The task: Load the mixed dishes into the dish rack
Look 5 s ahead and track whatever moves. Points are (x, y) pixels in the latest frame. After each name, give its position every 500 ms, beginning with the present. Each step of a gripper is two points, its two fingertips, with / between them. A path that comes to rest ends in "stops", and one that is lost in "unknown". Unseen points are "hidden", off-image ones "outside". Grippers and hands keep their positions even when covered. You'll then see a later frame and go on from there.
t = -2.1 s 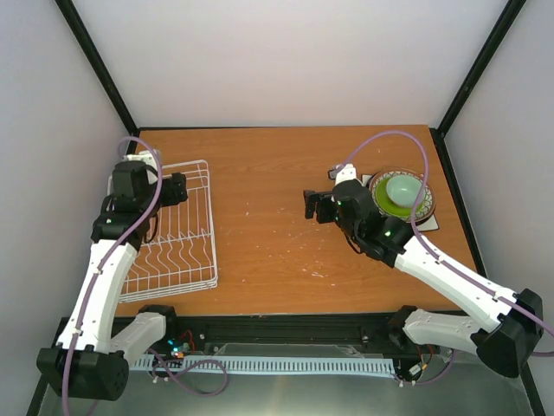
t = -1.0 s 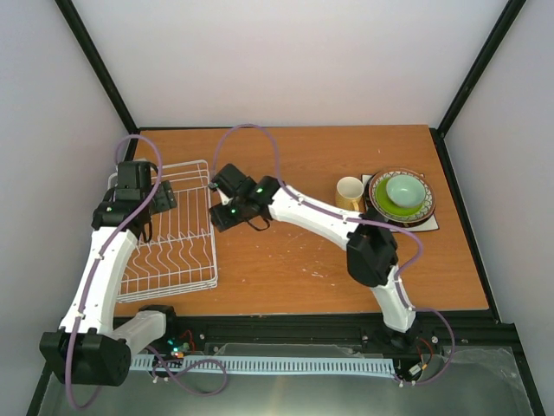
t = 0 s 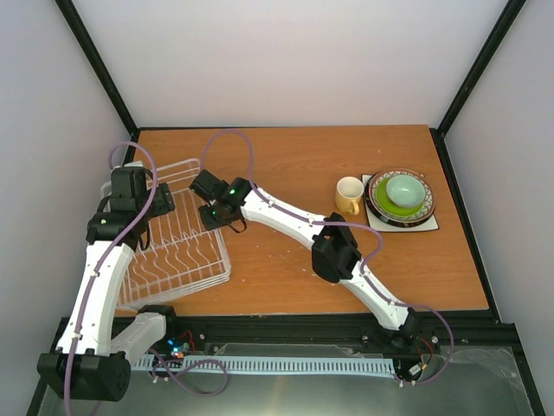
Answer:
white wire dish rack: (164, 233) (192, 214) (221, 196) (232, 192) (237, 196) (244, 193) (253, 205) (257, 211) (258, 210) (256, 210) (253, 210)
robot's right gripper: (212, 222)/(213, 221) (223, 215)/(224, 215) (272, 197)/(273, 197) (279, 189)/(280, 189) (287, 193)/(288, 193) (294, 195)/(294, 195) (303, 201)/(304, 201) (306, 203)/(306, 203) (308, 206)/(309, 206) (309, 210)/(322, 209) (301, 206)/(322, 204)

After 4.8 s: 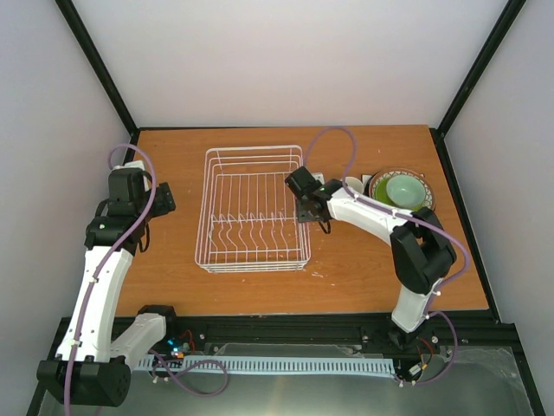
yellow mug: (349, 194) hidden (349, 194) (349, 194) (348, 194) (347, 193) (342, 190) (317, 173) (292, 156) (263, 162) (245, 170)
robot's left gripper: (136, 199)/(166, 190) (143, 195)/(171, 188) (164, 185)/(188, 181) (167, 182)/(191, 179) (165, 181)/(190, 179) (164, 181)/(189, 179) (166, 180)/(190, 179) (181, 173)/(206, 178) (209, 185)/(225, 198) (218, 179)/(224, 193) (221, 176)/(225, 189)
robot's right gripper: (305, 212)/(325, 209) (314, 188)/(332, 187) (346, 212)/(363, 211) (347, 212)/(363, 210) (346, 214)/(360, 212) (349, 210)/(352, 210) (349, 208)/(353, 208) (336, 172)/(339, 173) (302, 171)/(301, 172) (273, 186)/(271, 188) (254, 193)/(253, 195)

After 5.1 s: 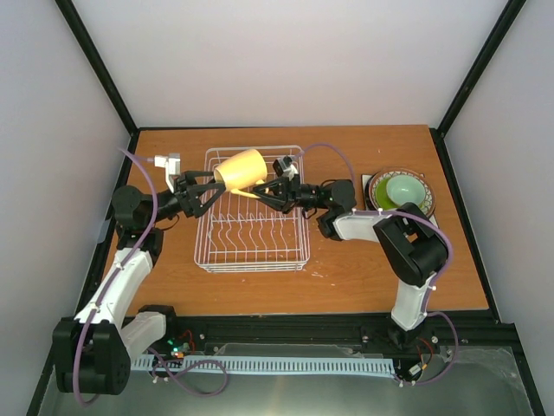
yellow mug: (241, 172) (236, 172) (235, 172) (237, 174) (237, 175) (236, 178) (234, 183) (236, 185) (242, 187) (246, 195) (242, 196)
robot's left gripper: (221, 175)/(225, 187) (220, 174)/(225, 180) (219, 172)/(224, 178) (220, 172)/(227, 177) (219, 168)/(227, 172) (218, 167)/(228, 170) (217, 167)/(229, 170) (216, 170)/(229, 170) (233, 168)/(249, 170) (235, 175)/(252, 178) (229, 176)/(248, 180)
robot's right gripper: (253, 192)/(252, 194) (247, 195)/(247, 196) (246, 193)/(246, 194) (246, 192)/(245, 194) (250, 190)/(249, 193) (252, 193)/(251, 197) (253, 195)/(252, 199) (256, 194)/(256, 198) (274, 187)/(277, 187) (293, 186)/(299, 186) (295, 188)/(301, 188)

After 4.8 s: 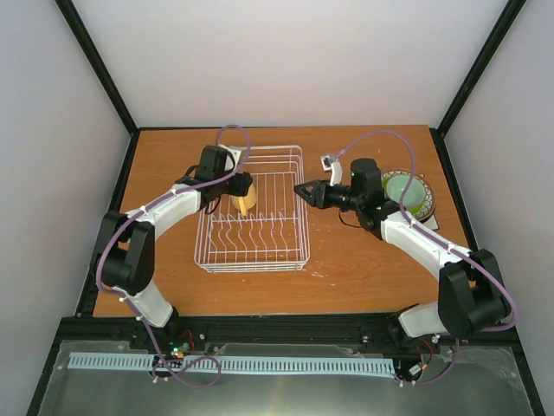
yellow mug: (244, 197) (237, 196) (234, 195) (233, 192) stops
pale green bowl: (404, 191) (404, 191) (404, 191) hidden (404, 191) (404, 191) (404, 191) (402, 190) (399, 189) (387, 179) (362, 163)
robot's left gripper: (233, 177)/(252, 181) (228, 176)/(247, 180) (220, 173)/(248, 178) (214, 158)/(245, 163) (259, 147)/(290, 160) (259, 158)/(289, 171) (258, 160)/(288, 173) (257, 161)/(287, 174) (255, 161)/(285, 174) (255, 160)/(283, 171) (290, 167)/(297, 174)
robot's right gripper: (295, 188)/(301, 187) (294, 190)/(303, 189) (294, 190)/(305, 189) (304, 185)/(316, 184) (393, 183)/(405, 193) (414, 196)/(425, 209) (410, 202)/(420, 213) (412, 198)/(421, 208) (415, 199)/(416, 200) (404, 192)/(405, 193) (381, 168)/(381, 169)

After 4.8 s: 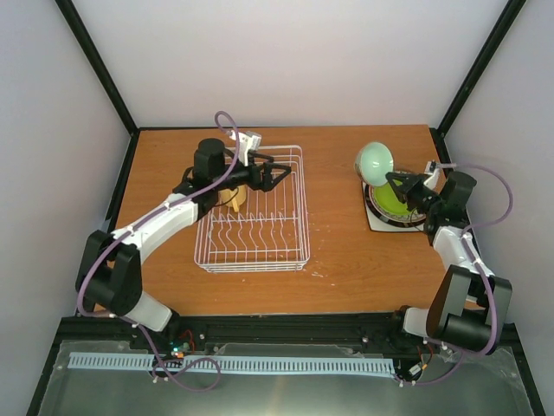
pale green bowl: (374, 164) (339, 161) (317, 161) (306, 158) (301, 158) (301, 160) (302, 161) (300, 163) (294, 171) (290, 173) (289, 167)
robot's left gripper: (275, 161)/(291, 170) (302, 183)/(298, 178) (300, 176)/(293, 173) (299, 173)/(291, 173) (300, 175)/(294, 175) (296, 172)/(295, 173) (294, 170)/(295, 171) (292, 167)/(292, 170) (286, 159)/(287, 162) (280, 156)/(282, 163) (260, 164)/(259, 171)
robot's right gripper: (388, 174)/(388, 175) (352, 167)/(351, 167) (328, 171)/(328, 172) (319, 166)/(318, 167) (312, 168)/(311, 169) (311, 171)/(311, 172) (311, 173)/(311, 174) (308, 175)/(308, 176) (304, 183)/(304, 184) (301, 183)/(301, 184) (301, 173)/(300, 173)

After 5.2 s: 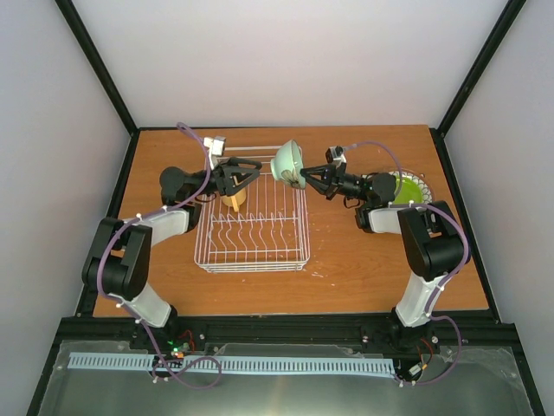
pale green bowl: (288, 165) (288, 164) (287, 164) (286, 164) (286, 163) (286, 164) (286, 165) (283, 156) (277, 150) (277, 167) (275, 183)
robot's left gripper: (262, 165)/(259, 173) (269, 169)/(266, 176) (273, 168)/(270, 175) (276, 168)/(274, 173) (275, 168)/(274, 172) (275, 169)/(275, 173) (274, 170)/(275, 174) (267, 159)/(273, 164) (257, 150)/(268, 155) (259, 162)/(274, 166) (260, 178)/(275, 184)
robot's right gripper: (300, 173)/(300, 174) (299, 174)/(299, 174) (298, 173)/(297, 174) (297, 172)/(296, 173) (296, 171)/(296, 172) (296, 171)/(295, 174) (296, 170)/(293, 176) (306, 174)/(303, 181) (339, 178)/(338, 183) (349, 170)/(352, 173) (361, 170)/(368, 171)

